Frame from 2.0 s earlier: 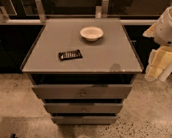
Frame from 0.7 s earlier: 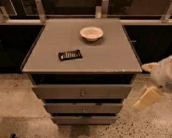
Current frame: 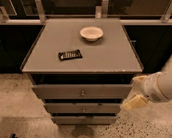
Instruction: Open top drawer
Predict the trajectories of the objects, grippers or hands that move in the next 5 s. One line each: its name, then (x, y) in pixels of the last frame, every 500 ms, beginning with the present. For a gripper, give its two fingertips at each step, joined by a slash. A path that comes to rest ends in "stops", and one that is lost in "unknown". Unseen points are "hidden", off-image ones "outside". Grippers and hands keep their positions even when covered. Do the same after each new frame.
robot gripper with yellow fingers: (121, 107)/(133, 79) (123, 98)/(128, 87) (122, 93)/(123, 91) (115, 92)/(116, 90) (110, 86)/(111, 84) (108, 86)/(109, 84) (105, 84)/(107, 82) (105, 83)/(106, 81) (105, 82)/(106, 80) (104, 82)/(106, 80) (103, 80)/(105, 79)

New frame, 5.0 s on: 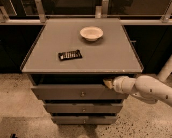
gray top drawer: (83, 79) (82, 80) (82, 81) (82, 84) (82, 85) (82, 88) (82, 91) (82, 93) (81, 96) (81, 97) (81, 98)
robot gripper with yellow fingers: (103, 80)/(105, 79) (103, 81)/(104, 79) (102, 82)/(103, 80) (103, 84)/(105, 82) (106, 87)/(107, 85) (107, 89)/(109, 88) (110, 92)/(111, 91) (114, 96)/(115, 94) (118, 100)/(119, 98) (120, 96)/(121, 94) (122, 92)/(123, 90)

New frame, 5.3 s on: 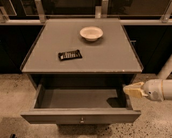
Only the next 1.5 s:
robot gripper with yellow fingers: (123, 90)/(124, 87) (123, 89)/(124, 86) (121, 91)/(125, 85) (120, 94)/(127, 84)

